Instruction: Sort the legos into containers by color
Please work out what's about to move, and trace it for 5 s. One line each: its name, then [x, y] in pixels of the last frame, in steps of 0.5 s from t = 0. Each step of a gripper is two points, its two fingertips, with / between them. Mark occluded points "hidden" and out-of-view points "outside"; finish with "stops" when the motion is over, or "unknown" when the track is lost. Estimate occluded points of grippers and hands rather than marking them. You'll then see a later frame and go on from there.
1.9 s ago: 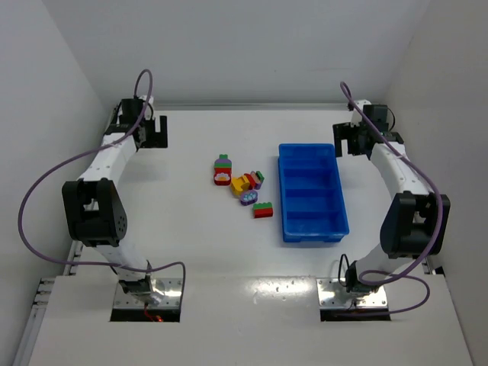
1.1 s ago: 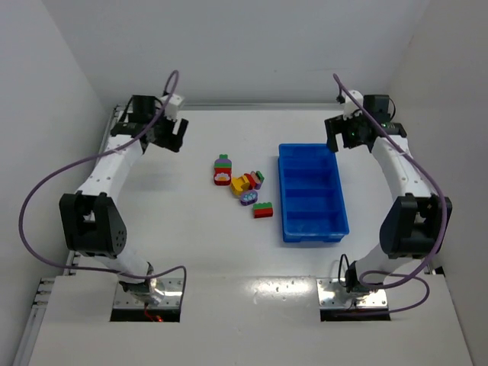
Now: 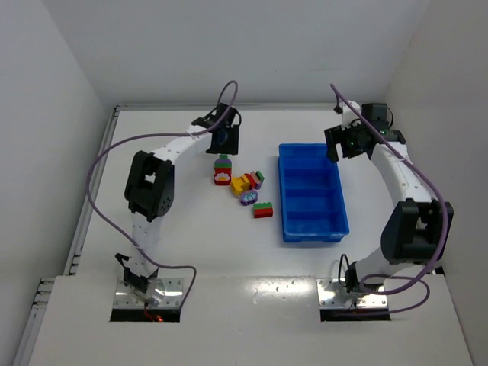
small green brick: [223, 157] [223, 156] hidden hidden hidden hidden hidden hidden hidden [185, 136] [187, 135]
purple rounded brick: [223, 162] [222, 161] [221, 161] [212, 161] [189, 144] [185, 145] [184, 145] [184, 144] [186, 143] [186, 142] [193, 148]
green square brick: [227, 165] [226, 166] [226, 166] [217, 165] [194, 147] [191, 147] [190, 147] [189, 146] [191, 145] [192, 144] [199, 149]
green square brick: [219, 165] [217, 165] [217, 165] [207, 165] [185, 150] [182, 151] [181, 151] [181, 150] [182, 149] [183, 148] [191, 155]
red rectangular brick: [223, 171] [221, 170] [221, 171] [212, 170] [191, 153] [188, 153] [188, 154] [188, 153] [189, 152] [190, 151] [198, 156]
red flower brick: [223, 179] [219, 178] [220, 179] [212, 179] [194, 162] [191, 162] [191, 162] [191, 162] [192, 161] [193, 160] [200, 165]
robot's left gripper: [217, 152]/[232, 153] [217, 157]/[232, 157] [216, 158]/[228, 159] [214, 161]/[222, 162] [181, 138]/[190, 135] [181, 144]/[189, 140] [180, 145]/[188, 141] [182, 142]/[189, 137] [182, 140]/[189, 136] [183, 138]/[190, 133] [182, 133]/[189, 128]
robot's right gripper: [328, 156]/[350, 148] [329, 158]/[350, 150] [329, 158]/[350, 151] [325, 159]/[346, 152] [274, 146]/[288, 143] [217, 142]/[228, 141] [199, 148]/[210, 148] [187, 153]/[198, 153] [189, 154]/[200, 154] [195, 159]/[200, 159] [200, 168]/[205, 168]

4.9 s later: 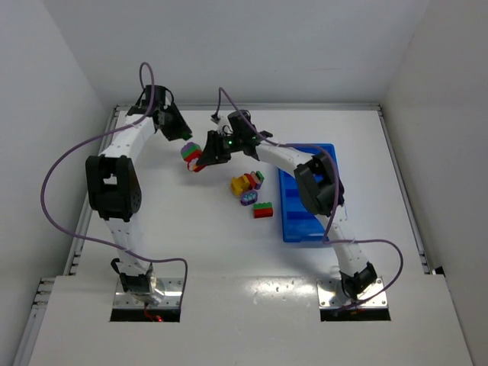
small green brick: [186, 136] [190, 129] [241, 139] [285, 157] [296, 160] hidden [297, 165] stops
purple rounded brick: [189, 148] [211, 148] hidden hidden [342, 134] [307, 140] [269, 140] [231, 138] [224, 138] [223, 135] [225, 132]
green square brick: [195, 149] [218, 148] hidden hidden hidden hidden [277, 142] [239, 138] [231, 138] [230, 136] [232, 133]
green square brick: [187, 155] [210, 155] hidden hidden hidden hidden [267, 149] [230, 147] [222, 146] [222, 145] [223, 141]
red rectangular brick: [194, 156] [218, 156] hidden hidden hidden hidden [276, 151] [238, 146] [231, 146] [230, 144] [231, 141]
red flower brick: [196, 165] [221, 166] hidden hidden hidden hidden [280, 161] [245, 155] [238, 155] [238, 158] [242, 165]
robot's left gripper: [183, 136]/[190, 131] [186, 129]/[193, 125] [239, 122]/[245, 123] [285, 153]/[290, 156] [290, 152]/[302, 158] [288, 142]/[301, 149] [198, 99]/[203, 100] [212, 131]/[215, 132] [214, 131]/[216, 134] [221, 135]/[221, 138] [223, 139]/[224, 141]
robot's right gripper: [198, 164]/[203, 164] [220, 166]/[225, 164] [296, 147]/[305, 144] [344, 153]/[355, 152] [347, 157]/[357, 156] [329, 161]/[339, 159] [284, 161]/[288, 157] [247, 150]/[249, 146] [241, 153]/[242, 150] [240, 152]/[241, 149] [241, 158]/[242, 156]

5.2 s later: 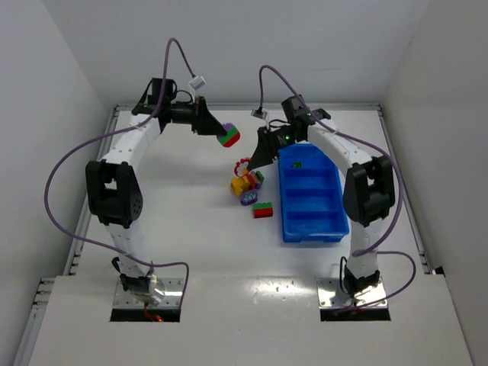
purple rounded brick: [226, 130] [222, 119] [221, 119] [220, 116] [217, 115] [200, 118] [207, 117] [205, 120] [206, 121] [207, 117] [213, 118]
green square brick: [233, 132] [229, 121] [227, 121] [225, 116] [222, 116] [207, 117] [214, 114] [211, 118] [212, 118] [213, 114] [219, 116]
green square brick: [223, 140] [221, 128] [220, 129] [219, 125] [216, 125] [203, 127] [210, 124] [207, 127] [208, 128] [209, 124] [214, 126]
red rectangular brick: [232, 140] [228, 128] [226, 127] [225, 123] [223, 122] [210, 124] [217, 121] [214, 124] [215, 125] [216, 120] [221, 123]
red flower brick: [243, 167] [263, 172] [298, 196] [313, 220] [313, 220] [313, 225] stops
robot's left gripper: [225, 130]/[226, 132] [218, 120]/[223, 122] [216, 116]/[224, 118] [214, 115]/[222, 117] [212, 115]/[220, 116] [197, 119]/[203, 118] [204, 116]/[208, 115] [204, 121]/[206, 120] [204, 122]/[206, 120] [206, 118]/[208, 116] [213, 119]/[214, 118]
robot's right gripper: [248, 168]/[249, 166] [270, 171]/[273, 167] [304, 201]/[308, 194] [317, 223]/[320, 216] [314, 222]/[318, 213] [288, 193]/[292, 181] [235, 141]/[237, 139] [221, 124]/[221, 124] [217, 133]/[218, 134] [220, 126]/[221, 126] [217, 127]/[219, 127]

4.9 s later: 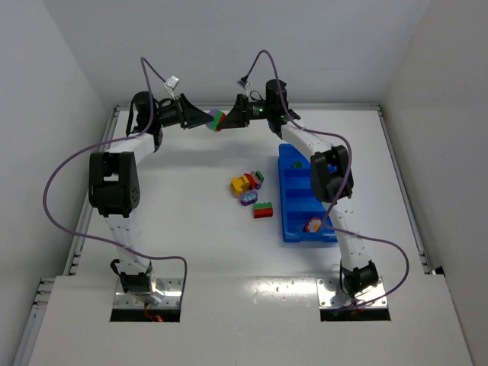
purple rounded brick: [213, 118] [212, 117] [210, 112] [224, 117] [262, 139] [294, 166] [302, 173] [302, 173] hidden [293, 182] [293, 182]
green square brick: [219, 116] [222, 119] [234, 128] [263, 133] [314, 148] hidden [357, 163] [355, 164] [353, 165] [330, 153] [293, 134]
green square brick: [214, 126] [217, 129] [231, 138] [259, 143] [311, 158] hidden [351, 172] [350, 173] [347, 175] [324, 163] [289, 144]
red rectangular brick: [221, 123] [224, 125] [237, 135] [266, 139] hidden hidden hidden [355, 173] [354, 174] [331, 161] [296, 141]
robot's left gripper: [212, 119]/[213, 117] [213, 120]/[215, 119] [203, 106]/[205, 105] [210, 116]/[215, 117] [255, 137]/[261, 141] [293, 166]/[297, 172] [297, 169]/[300, 176] [297, 169]/[300, 177] [296, 168]/[302, 185] [292, 147]/[301, 161] [247, 132]/[253, 135]
robot's right gripper: [217, 127]/[219, 127] [218, 128]/[219, 128] [229, 140]/[230, 140] [256, 141]/[258, 140] [308, 160]/[316, 158] [350, 171]/[359, 173] [353, 173]/[362, 176] [352, 173]/[360, 176] [349, 175]/[357, 177] [333, 168]/[340, 170] [289, 138]/[292, 139]

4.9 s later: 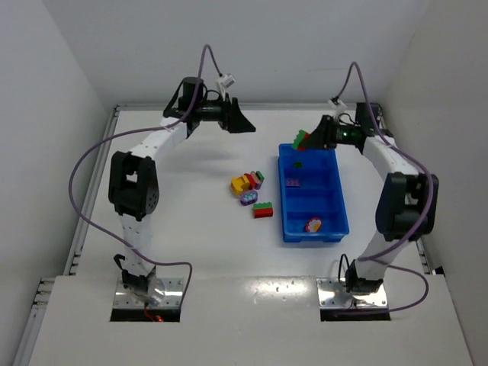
green square brick: [301, 135] [268, 131] [252, 128] [250, 127] [245, 117] [261, 116] [286, 136] hidden [314, 165] stops
green square brick: [297, 145] [264, 141] [248, 138] [246, 137] [250, 146] [259, 155] [269, 163] [273, 169] [274, 169] [265, 159] [257, 144]
red rectangular brick: [303, 142] [271, 138] [255, 135] [253, 134] [257, 142] [266, 150] [275, 160] [280, 165] [280, 165] [272, 155] [264, 140]
robot's left gripper: [249, 124]/[256, 129] [247, 131]/[250, 132] [245, 127]/[249, 129] [247, 127]/[248, 128] [244, 123]/[245, 123] [255, 112]/[258, 113] [285, 137]/[288, 138] [293, 152]/[297, 153] [290, 146]/[297, 148] [254, 122]/[254, 122] [256, 137]/[253, 137]
robot's right gripper: [299, 145]/[302, 145] [259, 141]/[260, 141] [252, 136]/[253, 136] [249, 137]/[250, 138] [254, 146]/[255, 146] [261, 153]/[263, 151] [273, 164]/[277, 161] [277, 168]/[280, 165] [278, 169]/[281, 166] [270, 163]/[273, 161] [260, 141]/[261, 140]

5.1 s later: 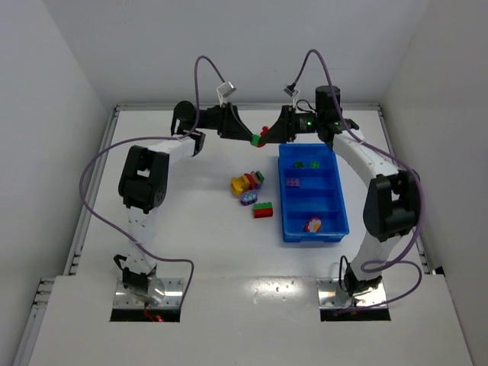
green square brick: [255, 140] [255, 140] [256, 134] [257, 113] [277, 136] [289, 146] [290, 156] [289, 165] stops
red rectangular brick: [262, 136] [262, 136] [263, 132] [257, 142] [288, 159] [311, 170] [320, 174] [320, 184] [311, 200] [299, 214] [291, 215]
robot's left gripper: [255, 138]/[253, 138] [254, 139]/[252, 138] [255, 135]/[254, 135] [255, 107]/[258, 107] [266, 125]/[270, 126] [290, 144]/[294, 145] [292, 151]/[296, 153] [285, 143]/[302, 150] [258, 94]/[276, 96] [235, 116]/[252, 116] [221, 111]/[239, 111]
robot's right gripper: [259, 140]/[261, 139] [258, 139]/[260, 139] [258, 138]/[260, 137] [253, 146]/[255, 144] [280, 169]/[285, 165] [313, 173]/[320, 171] [319, 174]/[327, 172] [317, 189]/[324, 185] [312, 207]/[316, 200] [300, 226]/[300, 219] [293, 224]/[293, 216]

